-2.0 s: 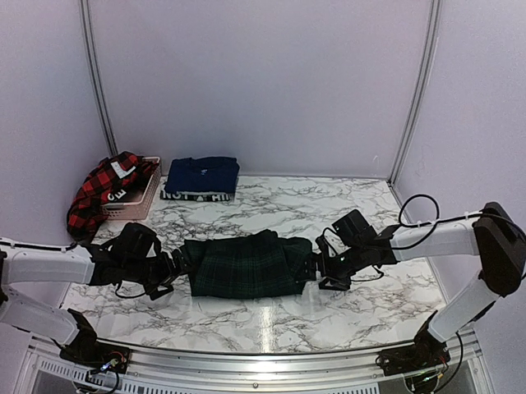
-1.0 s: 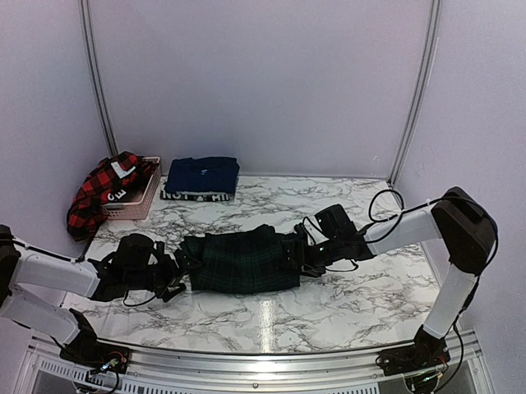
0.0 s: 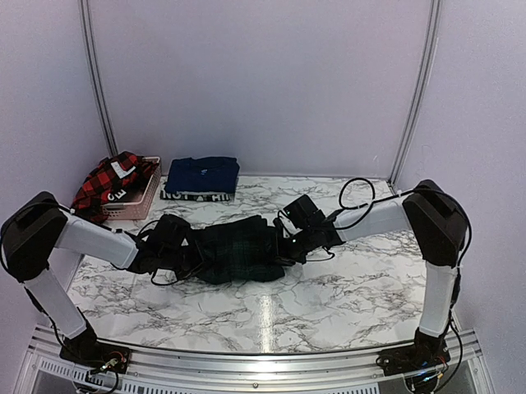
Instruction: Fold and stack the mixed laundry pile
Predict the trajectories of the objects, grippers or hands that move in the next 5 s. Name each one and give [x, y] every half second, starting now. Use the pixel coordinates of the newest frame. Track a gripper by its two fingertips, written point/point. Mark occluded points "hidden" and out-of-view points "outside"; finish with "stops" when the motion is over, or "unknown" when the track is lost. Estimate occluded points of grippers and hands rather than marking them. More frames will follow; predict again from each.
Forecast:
dark green plaid garment: [238, 250] [221, 205] [203, 160] [203, 163] [204, 162] [200, 168] stops
red and black plaid shirt: [106, 190] [106, 190] [106, 190] [106, 190] [106, 190] [106, 190] [106, 190] [106, 190] [106, 190] [106, 191] [101, 199]
robot's left gripper: [211, 265]/[212, 264] [197, 215]/[199, 215] [173, 169]/[175, 168] [176, 170]/[177, 170] [174, 167]/[176, 167] [168, 171]/[170, 171] [148, 168]/[172, 163] [111, 121]/[136, 108] [102, 166]/[129, 161] [108, 183]/[128, 185] [102, 208]/[102, 208]
robot's right gripper: [266, 261]/[268, 262] [253, 212]/[253, 212] [231, 169]/[231, 169] [234, 174]/[234, 174] [233, 172]/[233, 172] [239, 170]/[252, 170] [253, 144]/[275, 146] [294, 115]/[314, 120] [306, 153]/[325, 155] [299, 170]/[318, 173] [296, 170]/[314, 174]

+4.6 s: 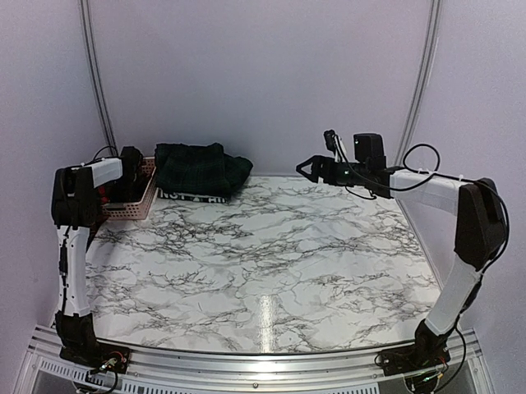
red and black plaid shirt: [106, 191] [99, 203] [109, 155] [168, 128] [218, 165] [283, 183] [320, 228] [286, 254] stops
pink plastic basket: [127, 190] [120, 199] stops
robot's left gripper: [110, 196]/[120, 198] [101, 192]/[101, 192] [89, 104]/[89, 104] [143, 19]/[143, 19] [189, 70]/[189, 70] [346, 117]/[346, 117] [370, 120]/[370, 120] [230, 157]/[249, 156] [191, 230]/[215, 227] [202, 243]/[222, 235] [196, 239]/[216, 231]
robot's right gripper: [297, 169]/[316, 172] [297, 172]/[315, 176] [306, 168]/[323, 169] [307, 168]/[323, 170] [313, 168]/[329, 168] [327, 180]/[343, 183] [335, 177]/[351, 180] [335, 185]/[352, 187] [323, 216]/[335, 212] [258, 249]/[270, 237] [257, 247]/[262, 241]

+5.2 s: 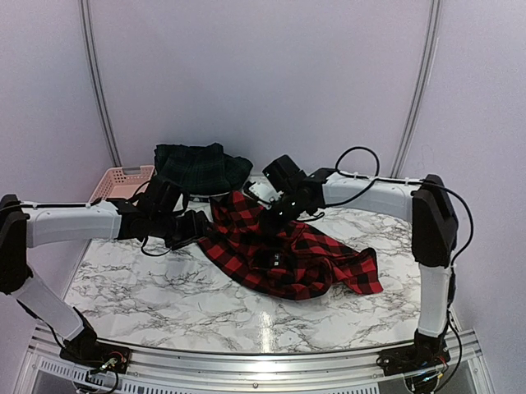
red and black plaid shirt: [286, 255] [284, 249] [284, 249] [284, 249] [288, 246] [290, 242] [288, 239] [309, 238] [301, 209] [297, 184] [306, 212]
robot's left gripper: [194, 239]/[214, 230] [191, 240]/[211, 232] [191, 244]/[211, 236] [190, 246]/[210, 239] [191, 243]/[212, 240] [191, 245]/[191, 245] [212, 205]/[212, 205] [249, 211]/[274, 233] [219, 242]/[246, 256] [278, 224]/[294, 233] [208, 183]/[209, 184]
robot's right gripper: [265, 223]/[265, 223] [302, 187]/[315, 183] [251, 262]/[261, 250] [252, 261]/[253, 261] [287, 174]/[287, 174] [329, 171]/[329, 171] [296, 135]/[296, 135] [296, 103]/[296, 103] [298, 55]/[298, 55] [292, 25]/[292, 25] [348, 87]/[348, 87]

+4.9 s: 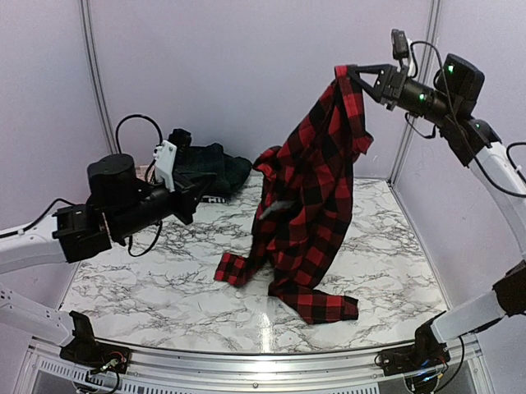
red and black plaid shirt: [304, 209] [320, 232] [321, 230] [319, 232] [317, 235] [288, 221] [274, 224] [286, 235] [296, 234] [296, 231] [305, 230]
robot's left gripper: [216, 179]/[216, 179] [229, 252]/[252, 273] [255, 269]/[255, 269] [228, 229]/[244, 244] [254, 260]/[267, 273] [163, 227]/[163, 227] [140, 101]/[141, 101] [272, 130]/[272, 130] [273, 111]/[273, 111] [271, 105]/[271, 105] [296, 136]/[297, 137]
robot's right gripper: [348, 70]/[348, 70] [346, 119]/[346, 119] [348, 112]/[348, 112] [344, 121]/[344, 121] [344, 121]/[344, 121] [273, 147]/[273, 147] [334, 158]/[334, 158] [349, 232]/[361, 237] [338, 207]/[353, 200] [315, 205]/[323, 197] [321, 184]/[321, 184]

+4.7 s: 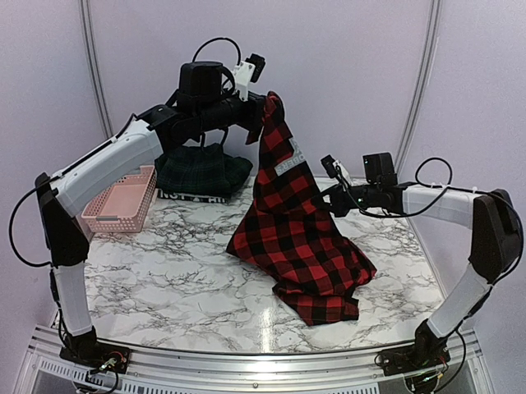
red and black plaid shirt: [296, 230] [314, 231] [328, 233] [330, 234] [314, 224] [290, 258] [284, 272] stops
robot's left gripper: [270, 103]/[270, 103] [314, 213]/[329, 250] [220, 195]/[246, 209] [263, 220]/[265, 221] [220, 179]/[220, 179] [197, 262]/[214, 287] [237, 237]/[250, 247] [270, 253]/[280, 260] [267, 251]/[278, 257] [276, 257]/[285, 261] [278, 261]/[283, 264]
robot's right gripper: [311, 201]/[311, 201] [337, 168]/[337, 168] [374, 144]/[374, 144] [379, 157]/[379, 157] [361, 138]/[361, 138] [372, 203]/[372, 203] [369, 212]/[369, 212] [371, 212]/[371, 212] [370, 215]/[370, 215] stops

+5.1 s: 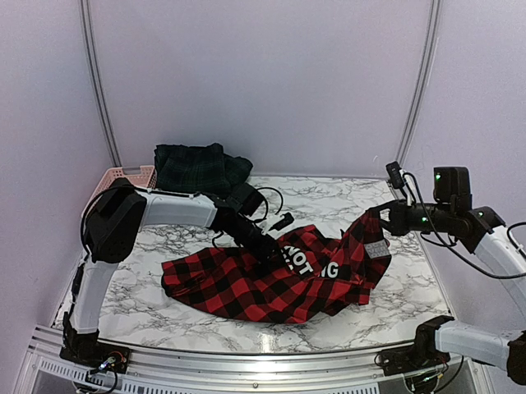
red and black plaid shirt: [284, 274] [284, 274] [284, 270] [284, 197] [275, 142] [287, 141] [259, 234] [263, 268] [265, 283] [262, 278] [260, 273]
robot's left gripper: [279, 259]/[283, 263] [275, 262]/[279, 266] [275, 258]/[275, 258] [195, 89]/[195, 89] [155, 35]/[155, 35] outside [147, 96]/[147, 96] [148, 188]/[172, 185] [194, 227]/[212, 228] [191, 230]/[203, 229] [183, 213]/[204, 211]
robot's right gripper: [366, 214]/[366, 214] [367, 214]/[367, 214] [369, 212]/[369, 212] [389, 132]/[389, 132] [406, 59]/[406, 59] [488, 4]/[488, 4] [377, 125]/[377, 125] [346, 176]/[364, 181] [349, 227]/[361, 233] [334, 227]/[343, 233] [344, 229]/[354, 236]

